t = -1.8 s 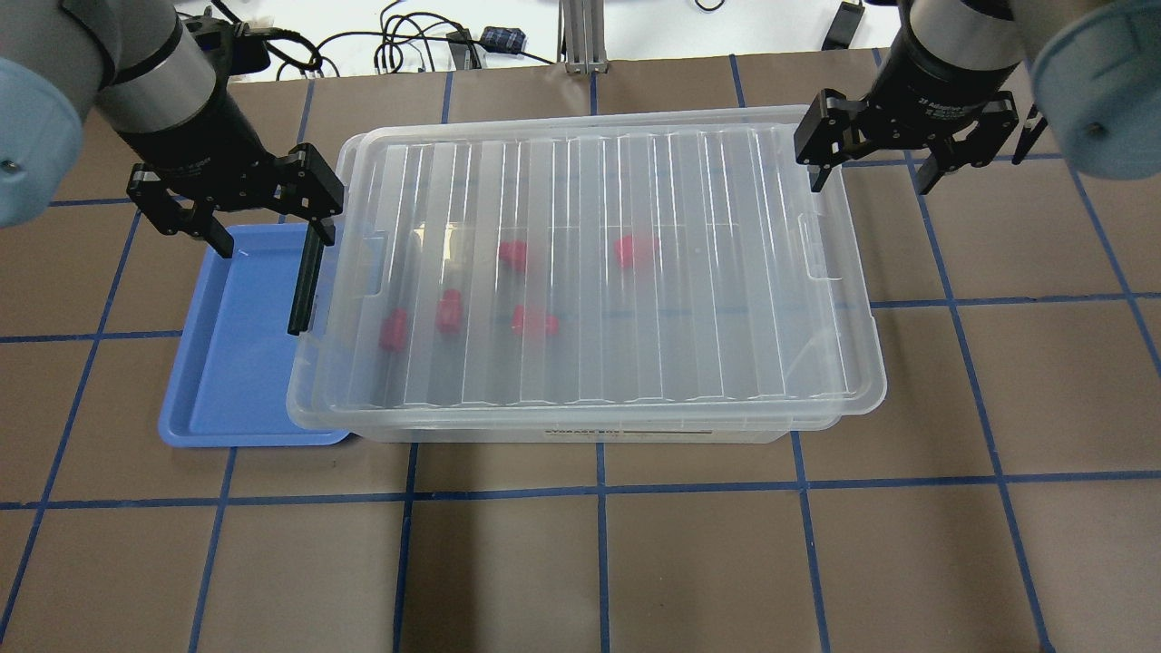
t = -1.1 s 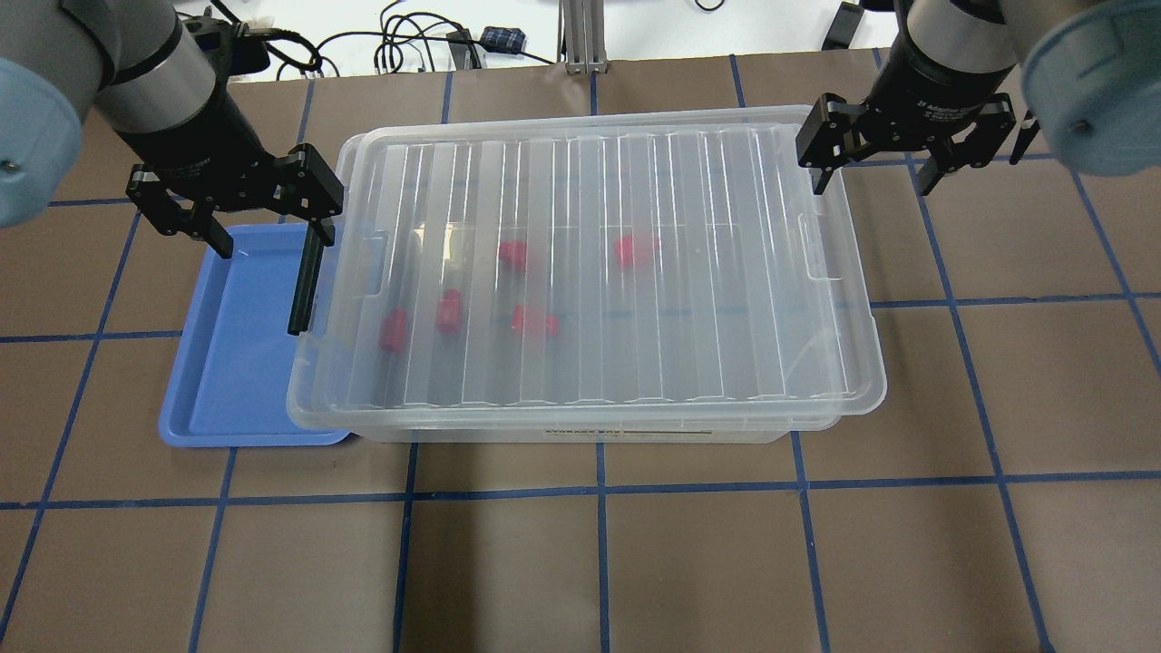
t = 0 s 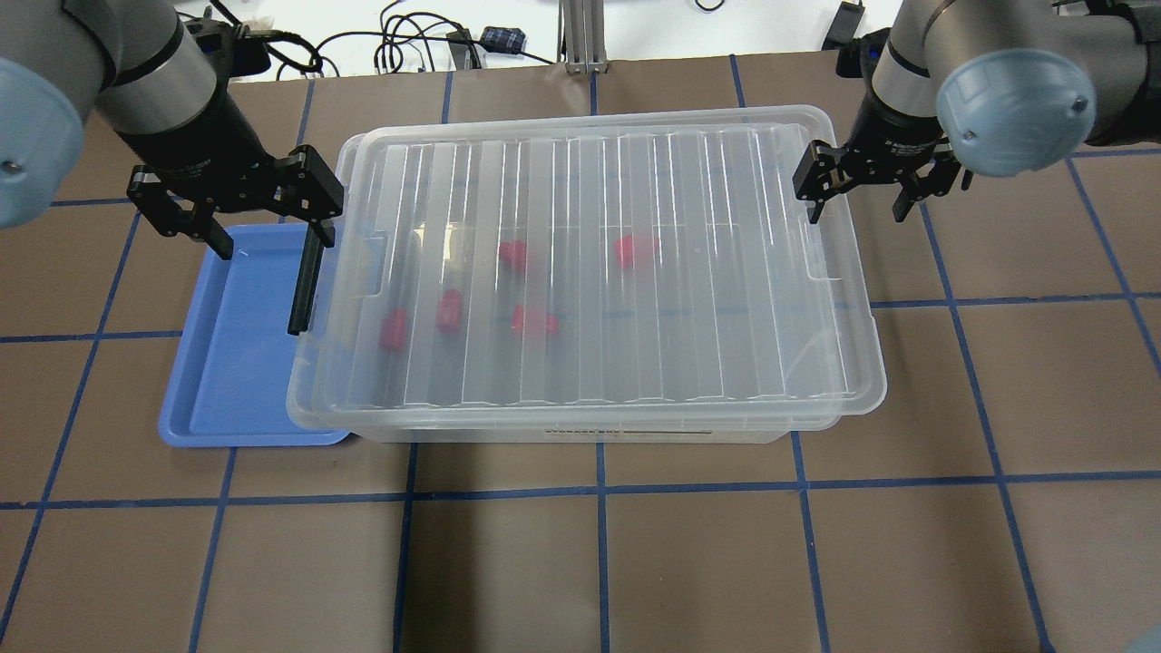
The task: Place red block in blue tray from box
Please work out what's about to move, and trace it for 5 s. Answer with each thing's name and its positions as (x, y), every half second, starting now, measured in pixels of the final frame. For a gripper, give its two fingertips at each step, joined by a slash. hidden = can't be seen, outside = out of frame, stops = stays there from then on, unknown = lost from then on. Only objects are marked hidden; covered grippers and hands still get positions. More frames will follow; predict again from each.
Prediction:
clear plastic lid: (588, 263) (588, 263) (633, 262) (685, 260) (741, 259) (781, 261) (794, 261) (803, 262) stops
robot's left gripper: (234, 254)/(328, 242) (234, 254)/(327, 242) (234, 254)/(327, 242) (234, 254)/(327, 242) (235, 252)/(328, 240) (237, 252)/(329, 239) (240, 249)/(331, 236) (274, 233)/(359, 225) (317, 261)/(396, 259) (354, 267)/(427, 266) (388, 288)/(456, 288)
robot's right gripper: (814, 216)/(893, 215) (830, 227)/(908, 224) (868, 224)/(946, 222) (921, 222)/(1000, 220) (978, 225)/(1058, 224) (1030, 233)/(1111, 234) (1039, 233)/(1121, 235) (1052, 236)/(1135, 238) (1066, 214)/(1151, 216) (1124, 180)/outside (1052, 170)/(1159, 170)

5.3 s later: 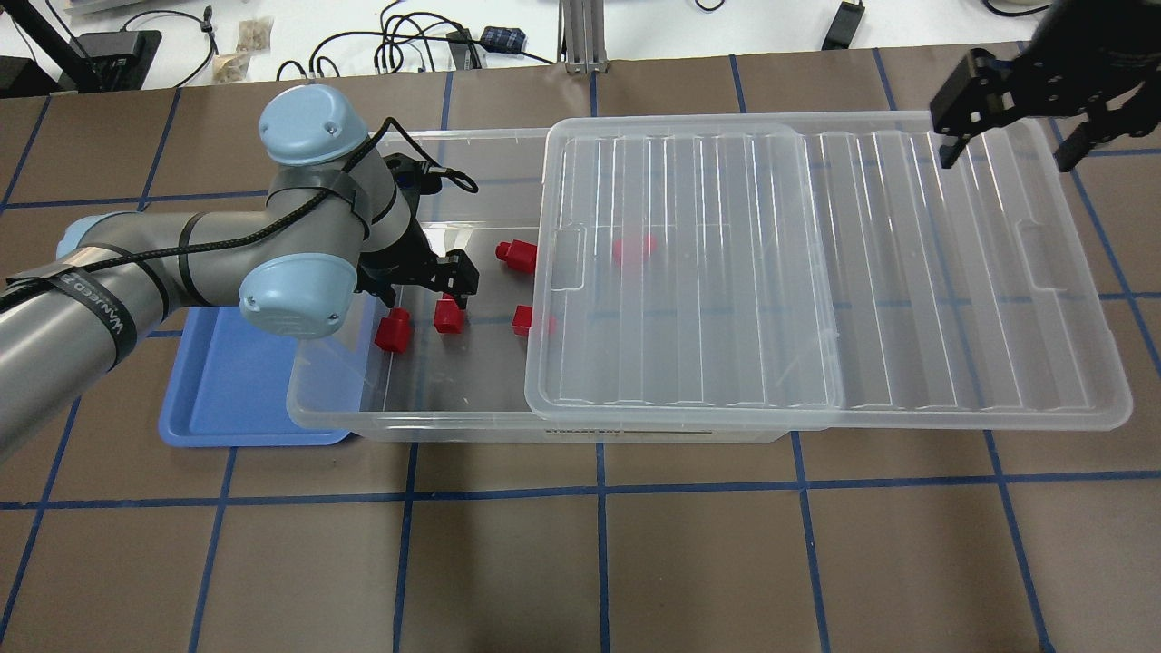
red block: (448, 312) (448, 312) (448, 312) (448, 312) (448, 312) (441, 290) (426, 252) (346, 194) (238, 194) (212, 223) (230, 258)
robot's left gripper: (395, 302)/(461, 303) (408, 318)/(466, 318) (415, 323)/(469, 324) (419, 330)/(471, 331) (432, 334)/(465, 334) (439, 316)/(456, 316) (424, 273)/(442, 272) (355, 210)/(376, 207) (235, 209)/(257, 205) (176, 265)/(195, 263) (214, 308)/(231, 307)
robot's right gripper: (951, 161)/(1060, 165) (851, 176)/(957, 178) stops

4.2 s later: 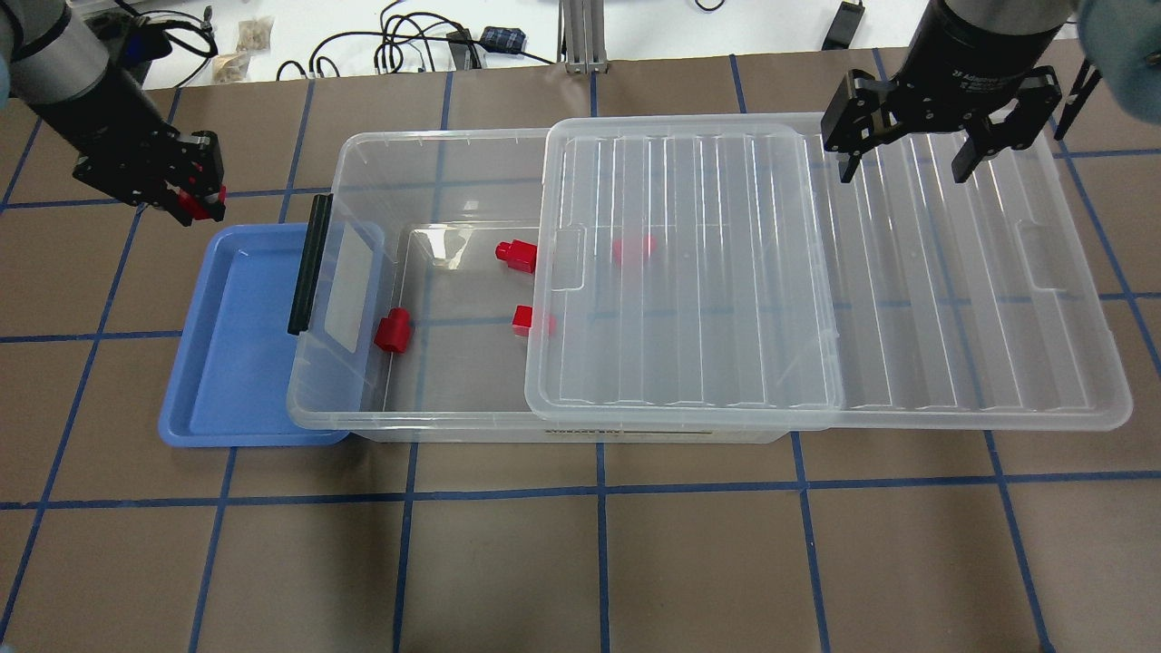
clear plastic lid: (811, 263) (811, 263) (811, 263) (811, 263) (811, 263) (811, 263) (811, 263) (811, 263) (811, 263) (798, 263) (784, 263)
red block: (200, 200) (218, 235) (236, 270) (255, 305) (263, 317) stops
robot's left gripper: (200, 221)/(221, 218) (186, 283)/(204, 281) (224, 317)/(241, 315) (244, 331)/(260, 329) (251, 339)/(268, 337) (238, 336)/(273, 332) (202, 304)/(263, 295) (144, 234)/(221, 221) (190, 212)/(278, 204) (223, 237)/(311, 231) (234, 243)/(322, 239)
robot's right gripper: (847, 174)/(951, 175) (847, 175)/(951, 175) (847, 175)/(952, 175) (847, 175)/(951, 175) (847, 175)/(951, 176) (919, 159)/(1022, 162) (1065, 165)/outside (1148, 203)/outside (1126, 238)/outside (1099, 246)/outside (1061, 239)/(1138, 236)

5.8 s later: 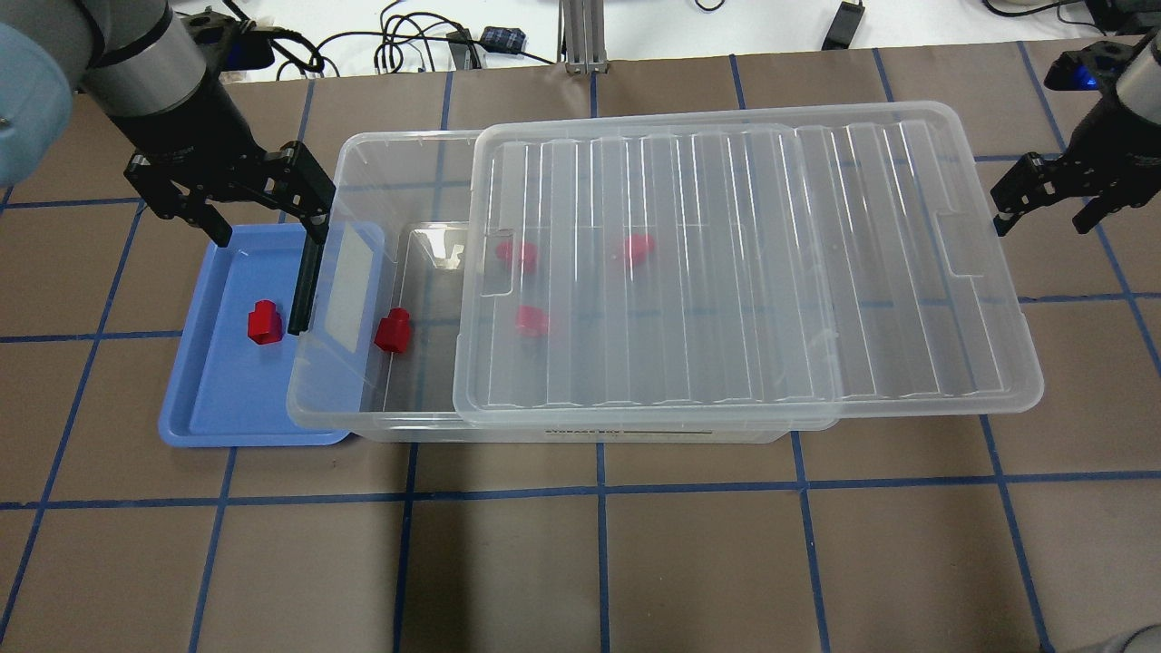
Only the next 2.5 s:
clear plastic lid: (733, 259) (678, 261) (635, 262) (611, 263) (599, 263) (588, 263)
robot's right gripper: (999, 228)/(1075, 227) (944, 223)/(1022, 225) (878, 220)/(956, 224) (855, 219)/(934, 224) (863, 194)/(943, 197) (902, 145)/(996, 149)

